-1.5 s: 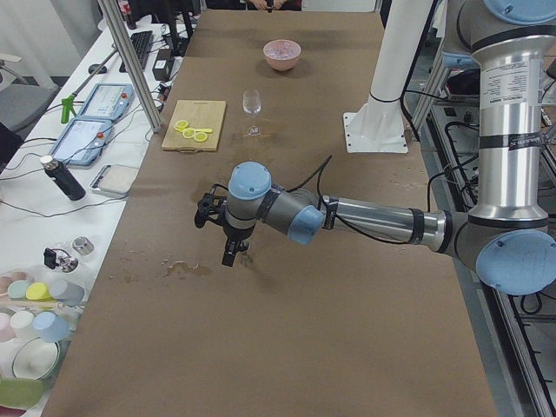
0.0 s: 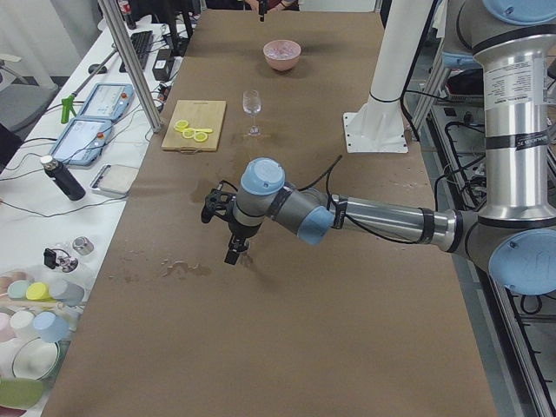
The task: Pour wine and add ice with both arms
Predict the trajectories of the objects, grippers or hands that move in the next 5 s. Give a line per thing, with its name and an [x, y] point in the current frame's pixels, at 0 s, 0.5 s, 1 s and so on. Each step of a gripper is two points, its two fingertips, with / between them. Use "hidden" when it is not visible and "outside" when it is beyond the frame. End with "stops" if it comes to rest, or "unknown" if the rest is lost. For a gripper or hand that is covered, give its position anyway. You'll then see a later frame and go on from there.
robot's left gripper: [229, 261]/[239, 234] [230, 270]/[239, 242] [236, 264]/[244, 236] [234, 265]/[242, 238] [237, 261]/[244, 234] [241, 255]/[248, 230] [237, 269]/[243, 244] [233, 267]/[240, 242] [236, 260]/[242, 236] [238, 261]/[244, 238] [238, 264]/[245, 242]
robot's right gripper: [263, 24]/[266, 16] [263, 32]/[267, 24] [266, 37]/[270, 29] [273, 44]/[276, 36] [279, 50]/[281, 41] [282, 53]/[284, 44] [279, 57]/[281, 48] [277, 59]/[279, 49] [282, 55]/[284, 45] [286, 53]/[288, 43] [286, 51]/[288, 46]

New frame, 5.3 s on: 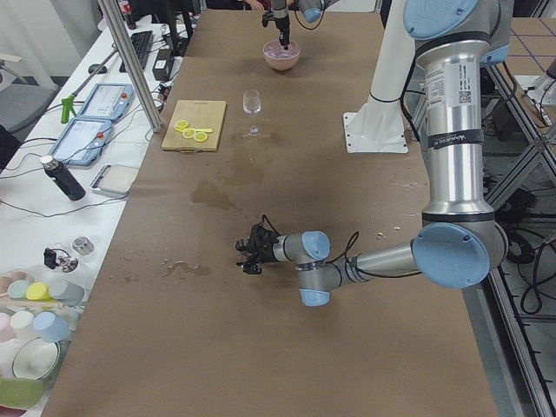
steel jigger: [243, 254] [243, 254] [243, 254] [243, 252] [240, 244] [238, 235] [230, 204] [222, 169] [221, 146] [219, 122] [226, 112]
robot's left gripper: [238, 264]/[244, 243] [236, 264]/[241, 247] [235, 260]/[239, 247] [236, 259]/[239, 249] [236, 256]/[238, 251] [235, 245]/[237, 239] [229, 212]/[231, 207] [216, 170]/[218, 166] [211, 143]/[213, 138] [216, 125]/[218, 121] [224, 120]/[227, 117]
robot's right gripper: [286, 52]/[288, 47] [286, 52]/[287, 47] [285, 53]/[286, 48] [284, 53]/[286, 48] [284, 54]/[286, 49] [284, 54]/[285, 50] [283, 55]/[285, 51] [283, 56]/[284, 52] [279, 57]/[281, 51] [275, 57]/[277, 50] [268, 54]/[270, 48]

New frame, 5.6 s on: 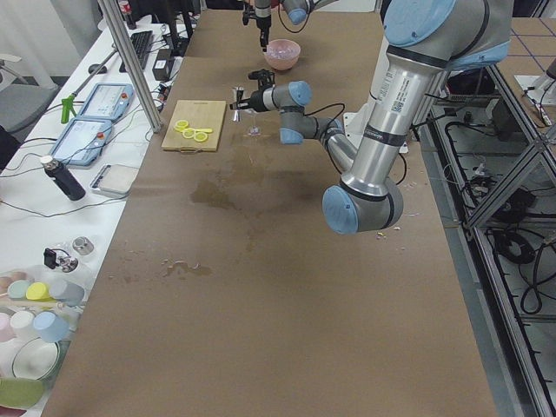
steel jigger: [236, 104] [238, 101] [240, 97] [241, 95] [243, 93] [243, 92] [239, 92] stops
robot's left gripper: [230, 108]/[234, 108] [231, 100]/[235, 100] [235, 99]/[238, 100] [234, 102]/[237, 103] [238, 97]/[241, 99] [237, 96]/[241, 98] [233, 93]/[236, 95] [229, 97]/[232, 99] [227, 98]/[230, 101] [229, 97]/[232, 100] [231, 95]/[234, 98]

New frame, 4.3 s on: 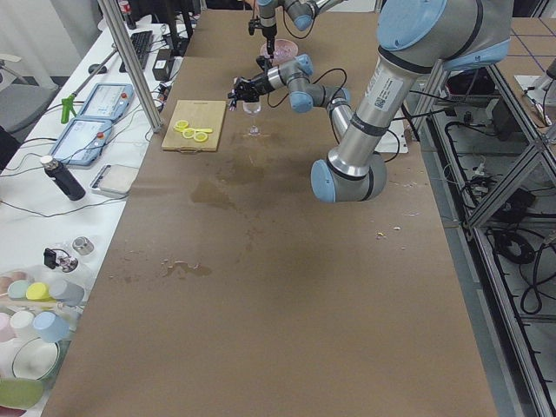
steel jigger: [235, 94] [236, 94] [238, 94] [239, 95] [241, 95] [243, 95] [245, 95] [245, 93] stops
robot's left gripper: [228, 98]/[231, 101] [230, 95]/[233, 99] [232, 96]/[235, 99] [234, 97]/[236, 101] [240, 97]/[242, 101] [241, 97]/[244, 101] [241, 95]/[243, 99] [241, 93]/[243, 98] [241, 91]/[243, 95] stops
robot's right gripper: [271, 60]/[273, 53] [270, 59]/[271, 53] [269, 59]/[271, 52] [270, 58]/[271, 51] [273, 57]/[274, 50] [274, 57]/[275, 50] [276, 59]/[277, 52] [278, 61]/[279, 53] [281, 62]/[281, 54] [281, 64]/[282, 57] [282, 64]/[283, 59]

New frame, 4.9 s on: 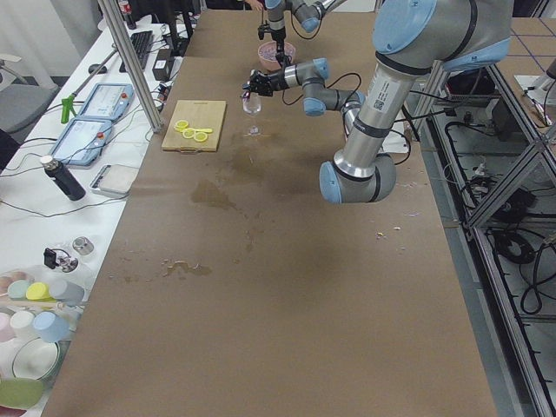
steel jigger: [248, 89] [238, 91] [228, 96] [218, 110] [208, 124] [201, 142] [202, 170] [205, 193] [209, 213] [213, 233] [211, 243]
clear ice cube: hidden hidden hidden hidden hidden [281, 53] [278, 48] [275, 44] [272, 41] [269, 38] [260, 36]
robot's left gripper: [242, 89]/[245, 92] [234, 92]/[237, 94] [217, 101]/[221, 101] [202, 112]/[206, 111] [198, 127]/[202, 124] [195, 150]/[197, 146] [198, 180]/[201, 176] [205, 209]/[207, 204] [210, 230]/[212, 225] [207, 240]/[210, 235] [206, 250]/[208, 245]
robot's right gripper: [282, 64]/[283, 58] [282, 64]/[283, 60] [281, 65]/[282, 59] [282, 64]/[282, 61] [281, 62]/[281, 60] [278, 57]/[278, 54] [275, 50]/[275, 48] [273, 47]/[274, 45] [271, 45]/[271, 43] [265, 41]/[266, 39] [256, 39]/[257, 37]

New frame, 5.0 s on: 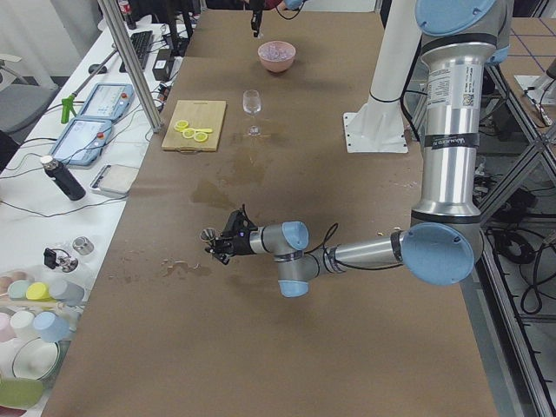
steel jigger: [211, 243] [213, 242] [215, 241] [218, 240] [221, 238] [224, 235] [226, 232] stops
clear ice cube: [260, 36] [256, 35] [253, 35] [250, 36] [247, 45] [250, 56] [251, 65] [250, 70] [249, 76] [251, 82] [252, 85]
robot's left gripper: [206, 250]/[209, 245] [209, 252]/[211, 247] [211, 249]/[213, 244] [213, 248]/[215, 243] [216, 244]/[219, 239] [220, 239]/[222, 234] [221, 236]/[224, 232] [222, 234]/[225, 230] [222, 234]/[225, 230] [222, 230]/[225, 225] [222, 231]/[227, 224]
robot's right gripper: [256, 39]/[257, 37] [249, 38]/[250, 36] [247, 37]/[248, 35] [244, 40]/[246, 38] [241, 50]/[242, 48] [243, 62]/[244, 60] [246, 70]/[247, 68] [243, 74]/[244, 72] [241, 81]/[242, 78] [243, 88]/[243, 85] [244, 90]/[245, 87]

